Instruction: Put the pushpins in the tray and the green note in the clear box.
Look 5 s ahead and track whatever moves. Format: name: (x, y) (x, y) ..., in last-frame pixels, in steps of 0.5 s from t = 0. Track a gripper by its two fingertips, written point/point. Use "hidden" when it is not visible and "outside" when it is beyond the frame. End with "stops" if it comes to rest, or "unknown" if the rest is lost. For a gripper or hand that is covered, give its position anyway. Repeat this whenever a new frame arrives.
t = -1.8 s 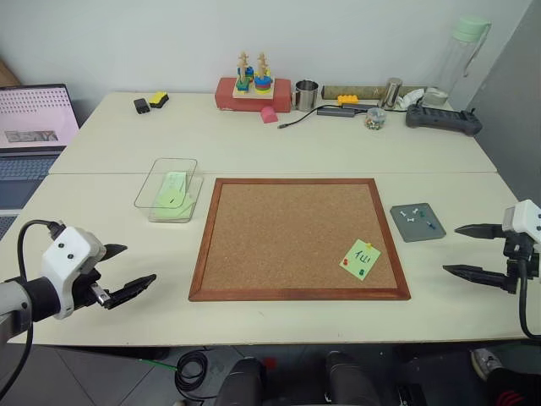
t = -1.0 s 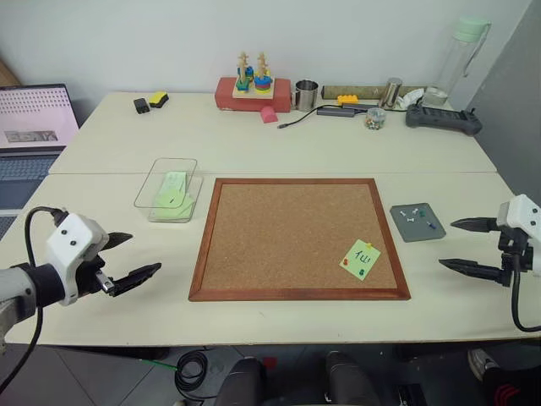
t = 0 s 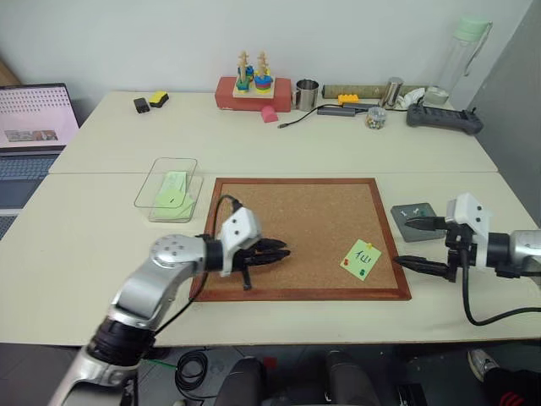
yellow pushpin: (369, 245) (370, 245) (370, 244) (370, 242) (370, 240) (382, 228) (409, 223) (418, 222) stops
left gripper: (287, 244)/(291, 252) (300, 251)/(302, 254) stops
right gripper: (404, 223)/(391, 259) (380, 225)/(369, 255) (375, 230)/(368, 251) (371, 235)/(367, 246) (369, 239)/(367, 243) (380, 228)/(378, 231) (408, 222)/(405, 225) (416, 224)/(408, 236) (381, 244)/(374, 266) (361, 262)/(358, 276) (361, 265)/(360, 271)

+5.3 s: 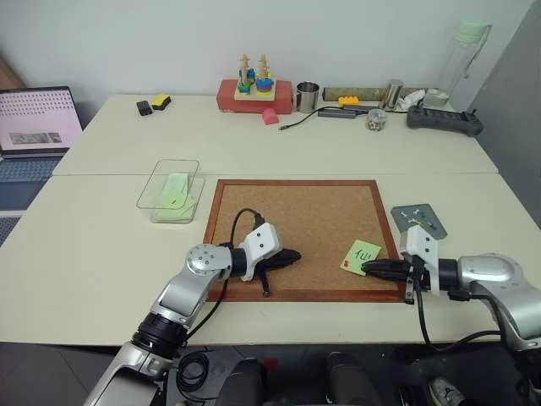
green pushpin: (363, 267) (381, 245) (418, 222) hidden hidden (416, 228) (417, 229) (420, 230) hidden hidden hidden
red pushpin: (346, 262) (346, 262) (346, 262) (346, 262) (345, 263) (345, 265) (343, 258) (335, 240) (321, 244) (317, 246) (313, 246)
green note with writing: (361, 258) (360, 260) (360, 260) (360, 260) (360, 261) (360, 261) (358, 256) (349, 234) (335, 225) (317, 246) (304, 261)
left gripper: (299, 253)/(301, 256) (299, 253)/(301, 256) (299, 254)/(301, 256) (300, 254)/(302, 257) (300, 254)/(302, 258) (300, 255)/(302, 258) (300, 254)/(302, 258) (300, 248)/(304, 253) (299, 225)/(311, 235) (312, 225)/(320, 231) (315, 226)/(320, 229)
right gripper: (362, 266)/(361, 269) (381, 243)/(379, 246) (420, 219)/(414, 224) (418, 215)/(401, 229) (384, 236)/(374, 247) (350, 258)/(347, 265) (342, 257)/(341, 263) (333, 238)/(333, 244) (319, 240)/(320, 246) (314, 243)/(314, 248) (310, 243)/(311, 248)

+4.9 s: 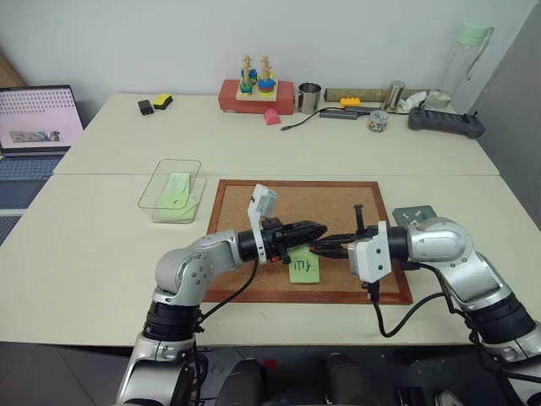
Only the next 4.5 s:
red pushpin: (313, 248) (316, 239) (315, 230) (313, 225) (332, 217) (382, 203) (424, 228) hidden hidden hidden
green note with writing: (303, 263) (306, 253) (305, 244) (304, 242) (303, 240) (301, 236) (294, 236) (269, 212) (169, 167) (171, 188)
left gripper: (323, 226)/(327, 228) (285, 228)/(293, 233) (294, 237)/(303, 242) (317, 240)/(322, 241) (315, 237)/(318, 238) (313, 233)/(316, 234) (308, 233)/(310, 234) (282, 209)/(284, 210) (178, 163)/(182, 164) (159, 159)/(175, 162)
right gripper: (309, 244)/(310, 250) (312, 235)/(313, 241) (311, 226)/(312, 232) (309, 222)/(310, 228) (329, 214)/(329, 220) (382, 199)/(380, 204) (424, 226)/(421, 231) (405, 191)/(391, 215) (353, 178)/(345, 210) (338, 182)/(332, 217)

